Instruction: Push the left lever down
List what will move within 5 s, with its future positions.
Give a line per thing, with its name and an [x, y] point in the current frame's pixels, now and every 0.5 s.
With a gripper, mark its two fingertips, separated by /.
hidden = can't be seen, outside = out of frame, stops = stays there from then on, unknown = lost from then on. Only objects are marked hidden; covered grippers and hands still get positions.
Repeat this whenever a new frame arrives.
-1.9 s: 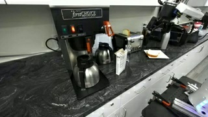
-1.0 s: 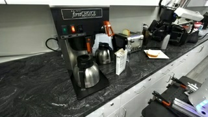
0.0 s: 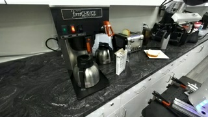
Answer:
gripper: [165, 38]/[154, 38] [165, 36]/[154, 37] [156, 37]/[147, 38] [155, 37]/[146, 37] [155, 37]/[146, 37] [154, 37]/[145, 38] [148, 36]/[139, 38] [143, 37]/[135, 39] [140, 38]/[133, 39] [137, 38]/[134, 39] [135, 39]/[134, 39]

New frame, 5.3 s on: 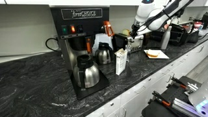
black toaster lever: [132, 42] [132, 42] [132, 42] [132, 43] [131, 45] [131, 46] [131, 46] [131, 46] [131, 46] [132, 42] [132, 42]
slice of bread: [126, 33] [126, 34] [126, 34] [126, 35] [126, 36] [126, 38] [126, 38] [126, 38] [126, 38] [126, 33] [126, 33]
gripper: [133, 38]/[133, 38] [132, 39]/[132, 39] [132, 40]/[132, 40] [132, 41]/[132, 42] [132, 44]/[132, 44] [132, 44]/[132, 44] [132, 45]/[131, 45] [132, 45]/[131, 45] [136, 44]/[131, 45] [138, 42]/[130, 44] [139, 40]/[131, 42]

